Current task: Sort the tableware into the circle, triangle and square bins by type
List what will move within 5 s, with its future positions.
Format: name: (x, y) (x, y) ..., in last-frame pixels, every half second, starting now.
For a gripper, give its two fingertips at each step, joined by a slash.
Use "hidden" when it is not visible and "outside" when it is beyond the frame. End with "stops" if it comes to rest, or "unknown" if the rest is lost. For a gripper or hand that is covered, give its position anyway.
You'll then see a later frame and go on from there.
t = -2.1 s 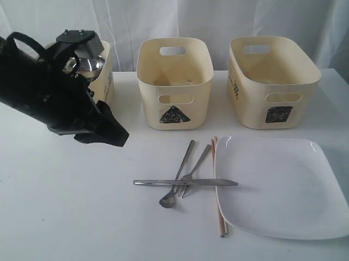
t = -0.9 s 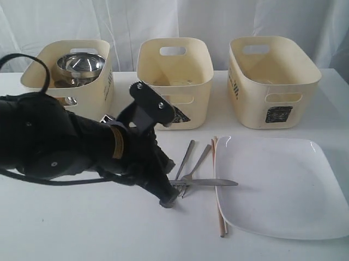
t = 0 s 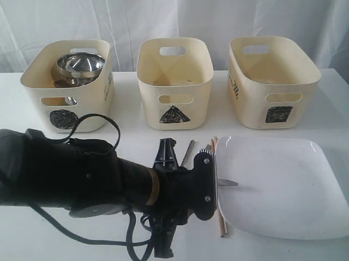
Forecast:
metal table knife: (185, 183) (185, 183) (185, 183) (185, 183) (185, 183) (185, 183) (183, 169) (176, 95) (175, 37) (191, 39) (185, 52)
robot's left gripper: (192, 188)/(194, 217) (201, 181)/(204, 216) (200, 175)/(204, 207) (200, 178)/(203, 209) (205, 173)/(209, 203) (201, 188)/(201, 192) (196, 186)/(196, 189) (195, 129)/(196, 133) (191, 28)/(194, 30) (211, 28)/(213, 30) (192, 38)/(195, 39)

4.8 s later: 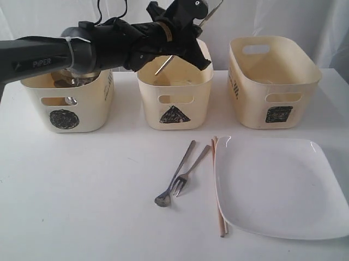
metal table knife: (190, 36) (177, 75) (174, 91) (172, 100) stops
long metal spoon: (175, 175) (175, 175) (175, 175) (175, 175) (175, 175) (175, 175) (175, 175) (175, 175) (175, 175) (173, 174) (167, 171)
robot's left gripper: (200, 34)/(202, 36) (184, 36)/(199, 47) (169, 44)/(185, 53) (165, 87)/(180, 98) (159, 134)/(184, 146) (166, 152)/(191, 163) (173, 156)/(197, 167) (170, 156)/(194, 166) (171, 158)/(194, 168) (170, 160)/(193, 170) (175, 168)/(179, 171)

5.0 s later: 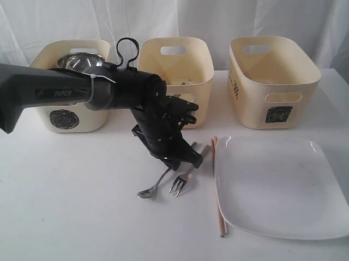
long metal spoon: (167, 171) (170, 139) (197, 42) (194, 38) (185, 61) (175, 100) stops
robot's left gripper: (175, 168)/(179, 171) (177, 133)/(182, 136) (203, 38)/(208, 40) (201, 34)/(206, 36) (192, 40)/(197, 42) (176, 60)/(191, 67) (166, 106)/(182, 114) (164, 144)/(188, 155) (177, 161)/(201, 172) (179, 165)/(203, 176) (181, 175)/(195, 182)

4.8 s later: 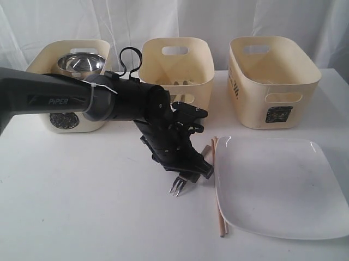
small metal fork: (190, 171) (188, 157) (186, 133) (188, 78) (188, 56) (185, 84) hidden hidden hidden hidden (177, 98)
robot's left gripper: (178, 171)/(201, 183) (180, 176)/(192, 183) (176, 140)/(188, 148) (177, 65)/(190, 72) (184, 57)/(195, 64) (174, 61)/(192, 69) (172, 67)/(181, 71) (163, 126)/(183, 136) (167, 140)/(185, 149) (200, 173)/(223, 183) (195, 209)/(226, 223)

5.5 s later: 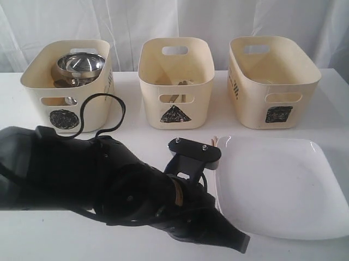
wooden chopstick: (218, 188) (218, 188) (218, 188) (218, 188) (218, 188) (216, 188) (208, 185) (194, 179) (174, 170) (162, 165) (162, 165)
robot's left gripper: (213, 232)/(217, 233) (219, 232)/(221, 233) (235, 240)/(238, 242) (232, 257)/(235, 258) (238, 251)/(241, 252) (223, 244)/(225, 245) (203, 233)/(206, 234) (180, 218)/(182, 219) (161, 189)/(163, 190) (125, 166)/(150, 180) (137, 177)/(162, 189)

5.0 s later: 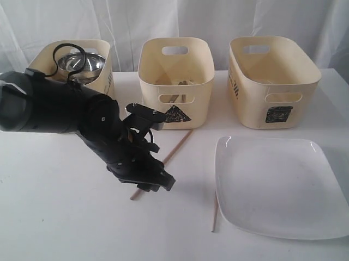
wooden chopstick: (162, 165) (162, 165) (162, 165) (162, 165) (162, 165) (162, 165) (163, 165) (164, 160) (168, 120) (180, 59) (189, 34)
robot's left gripper: (137, 177)/(162, 189) (142, 174)/(164, 186) (140, 178)/(161, 191) (127, 177)/(148, 191) (134, 182)/(155, 193) (137, 184)/(156, 194) (137, 188)/(157, 198) (142, 195)/(146, 197) (138, 154)/(143, 156) (160, 87)/(165, 90) (176, 44)/(181, 45)

